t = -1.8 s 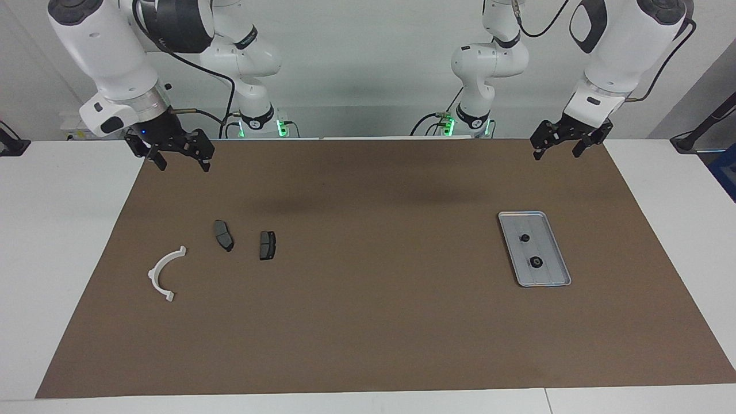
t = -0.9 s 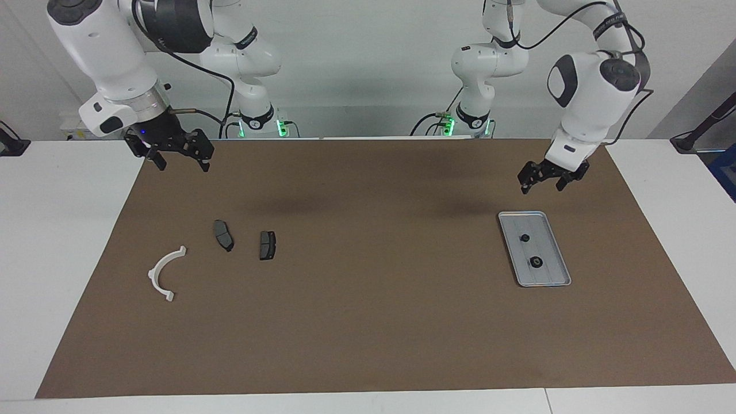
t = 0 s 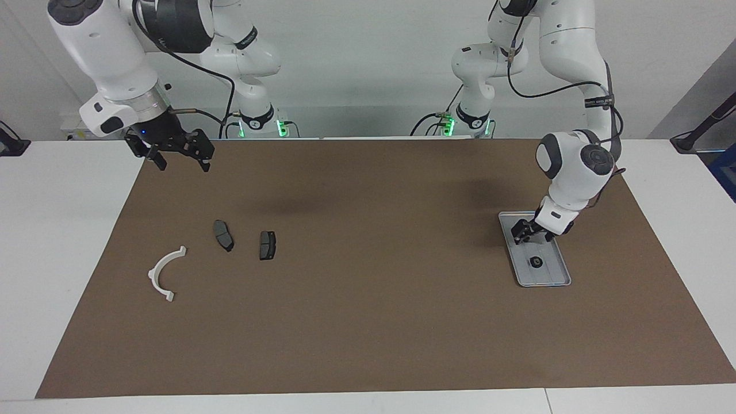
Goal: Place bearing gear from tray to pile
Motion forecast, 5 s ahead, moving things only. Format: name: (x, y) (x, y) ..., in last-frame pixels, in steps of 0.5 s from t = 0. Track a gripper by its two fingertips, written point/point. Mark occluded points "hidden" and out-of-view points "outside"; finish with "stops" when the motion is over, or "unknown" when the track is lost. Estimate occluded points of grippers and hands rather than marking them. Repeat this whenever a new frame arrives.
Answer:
small black bearing gear: (524, 238) (524, 238) (524, 238) (517, 237) (423, 227) (386, 236) stops
robot's left gripper: (520, 243)/(548, 240) (517, 241)/(542, 238) (521, 241)/(533, 240) (521, 239)/(528, 237) (419, 230)/(427, 227) (382, 240)/(389, 238) (382, 243)/(389, 241) (383, 240)/(408, 230) (529, 203)/(565, 196) (555, 248)/(588, 245) (542, 266)/(572, 262)
robot's right gripper: (165, 167)/(205, 168) (165, 167)/(205, 168) (165, 167)/(205, 168) (165, 167)/(205, 168) (172, 184)/(211, 185) (191, 229)/(226, 231) (199, 248)/(234, 250) (207, 248)/(242, 250) (294, 227)/(325, 236) (359, 220)/(387, 234) (371, 230)/(397, 244)

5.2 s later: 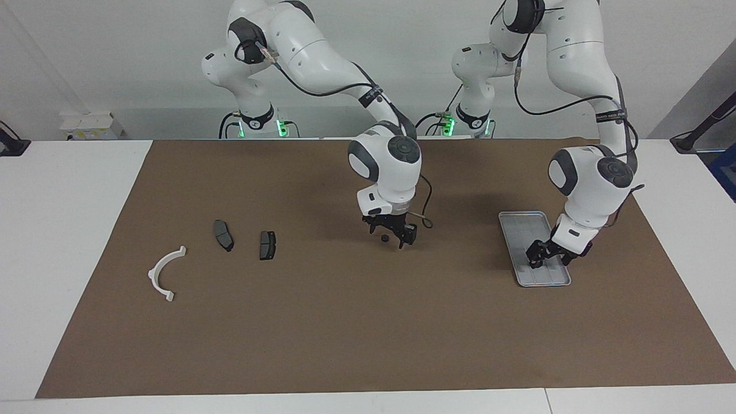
small black bearing gear: (384, 238) (384, 238) (384, 238) (389, 240) (340, 234) (290, 256) (240, 291) (219, 312) stops
large black bearing gear: (536, 262) (536, 262) (536, 262) (535, 262) (544, 241) (500, 235) (427, 236) (398, 242) stops
robot's left gripper: (537, 267)/(566, 263) (528, 263)/(557, 259) (524, 263)/(551, 259) (533, 264)/(544, 262) (555, 249)/(567, 247) (440, 225)/(452, 221) (397, 227)/(408, 223) (396, 247)/(405, 243) (394, 250)/(404, 245) (395, 250)/(404, 246) (436, 248)/(465, 234)
robot's right gripper: (373, 233)/(400, 247) (374, 234)/(400, 247) (380, 237)/(395, 245) (384, 240)/(390, 244) (349, 236)/(357, 240) (247, 251)/(257, 251) (217, 292)/(227, 291) (214, 315)/(223, 314) (210, 315)/(226, 313) (200, 307)/(236, 303) (209, 264)/(249, 261)

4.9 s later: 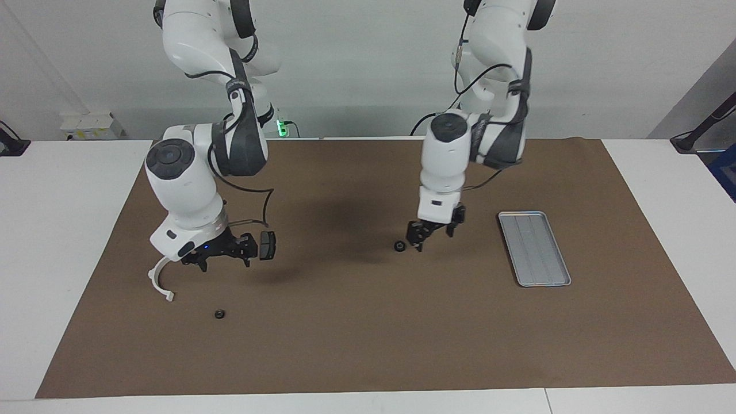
large black bearing gear: (399, 246) (399, 246) (399, 246) (399, 246) (399, 246) (389, 247) (364, 251) (298, 270) (247, 296) (247, 304) (248, 305)
robot's left gripper: (420, 251)/(448, 237) (602, 176)/(639, 168) (564, 143)/(602, 139) (544, 159)/(582, 156) stops
robot's right gripper: (206, 269)/(246, 265) (310, 229)/(344, 239) (368, 219)/(397, 232) (377, 234)/(404, 247) (387, 238)/(412, 249) (397, 243)/(407, 247) (378, 242)/(388, 247) (281, 263)/(295, 265) (238, 295)/(251, 296) (243, 301)/(256, 302) (237, 300)/(262, 302)

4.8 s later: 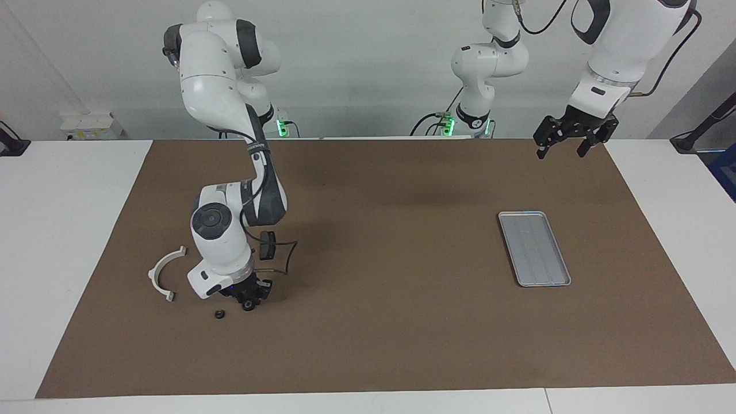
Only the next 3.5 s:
robot's right gripper: (242, 301)/(257, 302) (228, 297)/(263, 300) (209, 287)/(245, 291) (186, 199)/(227, 205) (180, 136)/(222, 136) (184, 145)/(225, 145) (186, 146)/(227, 146) unknown

